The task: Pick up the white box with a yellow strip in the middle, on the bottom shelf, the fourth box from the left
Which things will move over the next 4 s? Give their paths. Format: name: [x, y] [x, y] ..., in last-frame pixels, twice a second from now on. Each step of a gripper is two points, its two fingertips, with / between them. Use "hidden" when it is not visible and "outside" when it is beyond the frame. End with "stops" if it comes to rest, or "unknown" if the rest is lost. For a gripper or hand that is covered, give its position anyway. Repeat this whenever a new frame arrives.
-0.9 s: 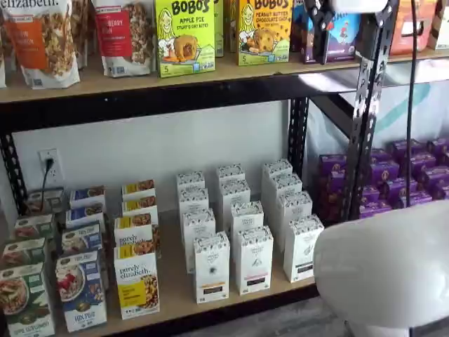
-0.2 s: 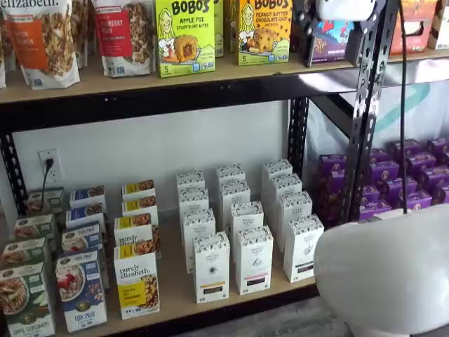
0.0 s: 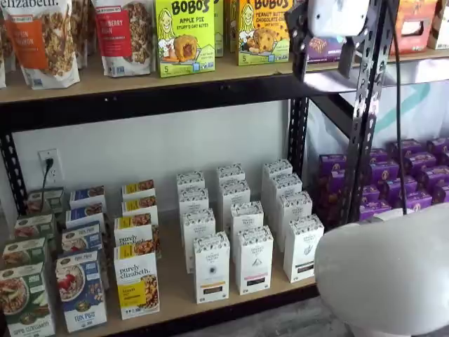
gripper: [300, 76]/[341, 74] [280, 122]/[319, 116] [259, 164]/[295, 157] [240, 192]/[275, 184] [227, 203]/[258, 197] [220, 211]/[249, 207] [210, 223]/[238, 219] [202, 231]/[229, 226] [202, 234]/[228, 230]

